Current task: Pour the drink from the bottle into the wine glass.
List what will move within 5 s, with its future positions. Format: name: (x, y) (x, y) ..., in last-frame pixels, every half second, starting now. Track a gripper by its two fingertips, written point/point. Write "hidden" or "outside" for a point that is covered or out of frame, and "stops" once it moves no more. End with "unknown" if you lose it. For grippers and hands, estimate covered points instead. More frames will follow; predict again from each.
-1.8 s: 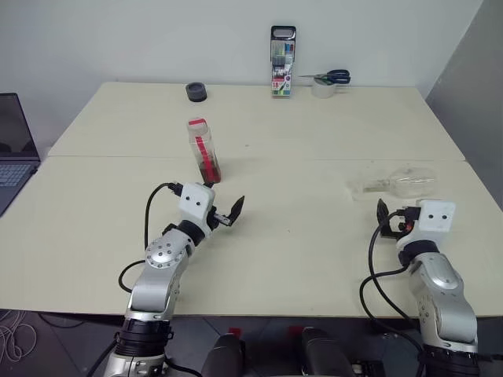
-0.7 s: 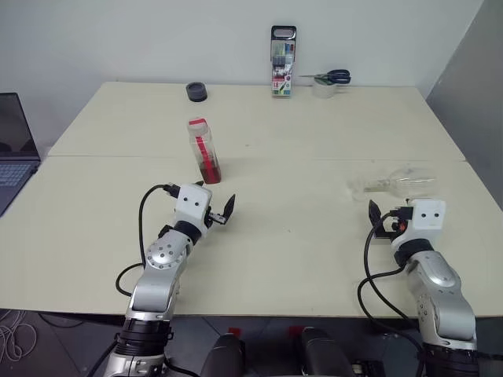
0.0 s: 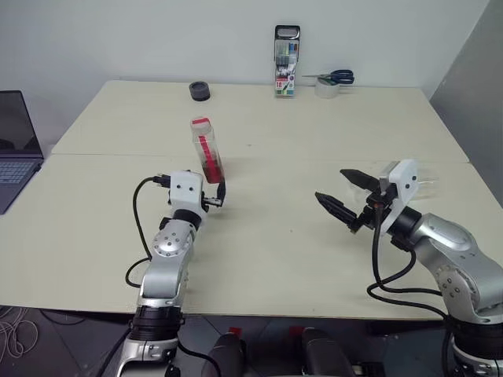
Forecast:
clear drink bottle with red stripe: (208, 152) (207, 152) (207, 152) (207, 152) (207, 152) (207, 152) (222, 159) (268, 191) (288, 205) stops
bottle cap with red stripe: (200, 124) (200, 124) (199, 123) (199, 123) (199, 123) (201, 123) (219, 132) (270, 165) (293, 180) (293, 180) (294, 176)
left gripper: (189, 170)/(223, 177) (188, 163)/(224, 167) (186, 155)/(224, 157) (185, 144)/(224, 144) (183, 136)/(224, 135) (189, 134)/(219, 133) (213, 139)/(234, 142) (275, 175)/(284, 186) (302, 192)/(307, 207) (301, 191)/(307, 206) (303, 188)/(309, 202)
right gripper: (315, 192)/(340, 170) (310, 200)/(333, 175) (305, 206)/(326, 178) (298, 205)/(317, 175) (295, 206)/(313, 175) (295, 207)/(312, 175) (298, 199)/(319, 168) (286, 188)/(311, 158) (273, 187)/(298, 158) (270, 184)/(288, 162) (276, 184)/(282, 163)

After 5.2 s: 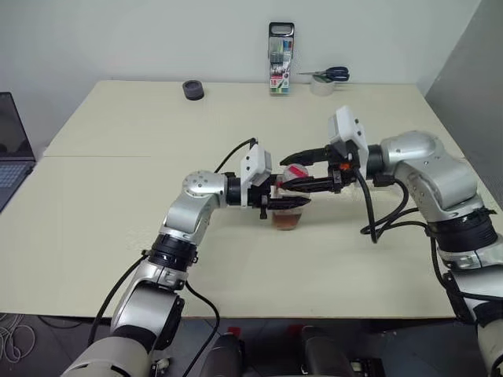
clear drink bottle with red stripe: (290, 200) (290, 197) (290, 193) (292, 192) (292, 192) (289, 188) (290, 188) (291, 187) (293, 191) stops
bottle cap with red stripe: (296, 174) (297, 171) (297, 167) (299, 167) (297, 166) (294, 162) (296, 163) (297, 161) (299, 165) (299, 164) (300, 161)
left gripper: (305, 186)/(311, 200) (305, 183)/(312, 197) (305, 179)/(311, 193) (307, 178)/(313, 193) (307, 177)/(313, 192) (301, 172)/(308, 186) (304, 173)/(310, 187) (305, 172)/(311, 186) stops
right gripper: (279, 186)/(280, 163) (278, 179)/(294, 151) (272, 170)/(304, 145) (279, 158)/(298, 149) (276, 170)/(284, 152) (284, 174)/(308, 146) (276, 161)/(307, 142) (278, 154)/(299, 143) (279, 169)/(289, 153) (280, 169)/(298, 141) (283, 167)/(306, 140)

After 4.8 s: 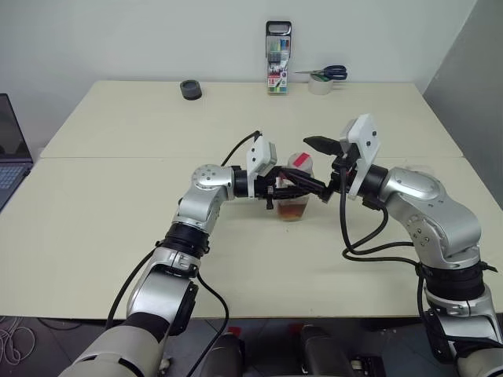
right gripper: (281, 168)/(303, 140) (286, 166)/(310, 141) (284, 170)/(308, 142) (282, 174)/(306, 143) (281, 170)/(306, 139) (284, 165)/(310, 137) (287, 167)/(313, 139) (290, 170)/(315, 142) (290, 174)/(315, 145) (288, 178)/(311, 149) (286, 174)/(304, 150)

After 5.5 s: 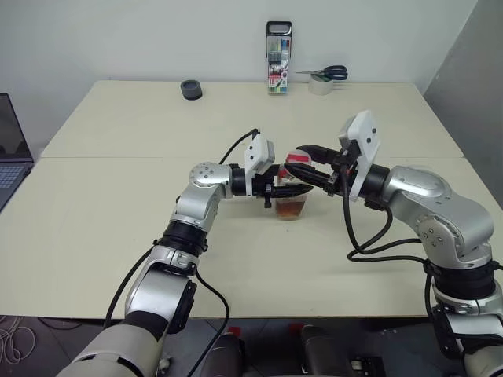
clear drink bottle with red stripe: (293, 188) (292, 190) (276, 185) (250, 173) (224, 163) (198, 158) (184, 155) (184, 155) (188, 154) (187, 155) (184, 156)
bottle cap with red stripe: (299, 159) (326, 156) (345, 173) (352, 207) (357, 227) (356, 227) (355, 227) (355, 227) hidden (355, 227) (355, 227)
left gripper: (308, 173)/(314, 187) (306, 176)/(312, 190) (287, 169)/(296, 182) (256, 156)/(270, 167) (222, 146)/(240, 154) (194, 147)/(216, 153) (174, 148)/(202, 154) (173, 162)/(203, 171) (194, 189)/(221, 204) (242, 198)/(258, 225) (272, 191)/(280, 226)
right gripper: (284, 164)/(296, 148) (312, 160)/(327, 145) (327, 176)/(345, 159) (330, 207)/(350, 186) (311, 221)/(331, 194) (279, 213)/(297, 184) (260, 208)/(276, 179) (266, 214)/(282, 185) (288, 212)/(309, 199) (344, 192)/(374, 203) (373, 177)/(404, 196)

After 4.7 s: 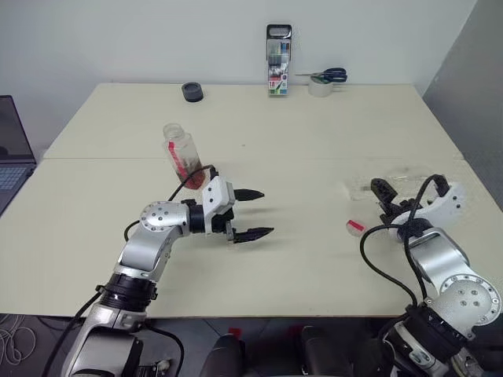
clear wine glass: (393, 182) (392, 182) (390, 181) (384, 180) (377, 159) (362, 160) (309, 160) (277, 161) stops
left gripper: (265, 195)/(274, 229) (277, 189)/(283, 224) (281, 187)/(287, 224) (283, 189)/(288, 225) (281, 189)/(286, 225) (273, 194)/(281, 228) (242, 185)/(259, 213) (221, 175)/(244, 200) (220, 169)/(244, 192) (223, 163)/(248, 188) (219, 173)/(244, 195)
right gripper: (373, 181)/(406, 201) (374, 174)/(402, 192) (374, 167)/(395, 185) (365, 177)/(377, 180) (354, 168)/(363, 170) (346, 179)/(355, 176) (297, 178)/(307, 175) (264, 180)/(278, 175) (252, 190)/(281, 177) (259, 192)/(282, 179) (276, 211)/(297, 192)

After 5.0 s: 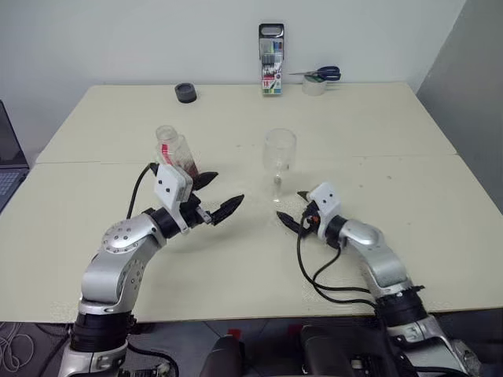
clear drink bottle with red stripe: (178, 158) (184, 156) (186, 156) (186, 156) (187, 156) (190, 155) (208, 148) (239, 123) (255, 115) (257, 112) (260, 105)
clear wine glass: (279, 163) (284, 163) (286, 163) stops
left gripper: (219, 173)/(244, 195) (188, 187)/(218, 200) (173, 179)/(203, 188) (172, 170)/(203, 179) (176, 162)/(204, 170) (185, 156)/(206, 163) (201, 146)/(221, 156) (234, 112)/(250, 129) (258, 101)/(259, 120) (260, 97)/(261, 116) (263, 86)/(263, 108)
right gripper: (276, 211)/(297, 192) (273, 227)/(290, 196) (266, 227)/(283, 193) (265, 228)/(282, 194) (265, 227)/(281, 192) (265, 221)/(283, 187) (277, 205)/(298, 173) (307, 189)/(331, 158) (323, 177)/(351, 151) (322, 180)/(348, 150) (329, 190)/(351, 159)

